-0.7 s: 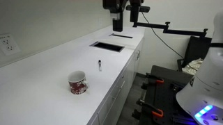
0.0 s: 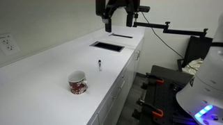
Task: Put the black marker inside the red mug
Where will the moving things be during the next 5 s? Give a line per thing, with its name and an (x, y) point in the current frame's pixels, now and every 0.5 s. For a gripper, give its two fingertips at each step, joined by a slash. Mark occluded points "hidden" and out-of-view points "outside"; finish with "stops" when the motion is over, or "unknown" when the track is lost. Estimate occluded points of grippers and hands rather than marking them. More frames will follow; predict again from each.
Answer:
black marker: (100, 65) (100, 65) (100, 65) (100, 65) (100, 65) (100, 65) (98, 64) (93, 60) (84, 60) (75, 59) (69, 61)
gripper: (127, 27)/(108, 31) (122, 42)/(107, 43) (118, 53)/(105, 54) (116, 54)/(104, 55) (109, 59)/(98, 60) (104, 64)/(96, 65) (99, 64)/(97, 64) (94, 57)/(92, 57) (87, 57)/(85, 58) (77, 57)/(76, 59) (59, 59)/(60, 60)

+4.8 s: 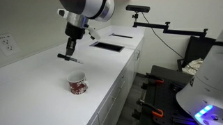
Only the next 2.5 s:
black marker: (70, 59) (67, 64) (64, 69) (65, 73) (69, 75) (72, 77)
gripper: (67, 58)/(67, 60) (51, 60)/(52, 62) (55, 67)/(57, 69) (64, 73)/(67, 74) (65, 74)/(67, 75) (65, 72)/(70, 74)

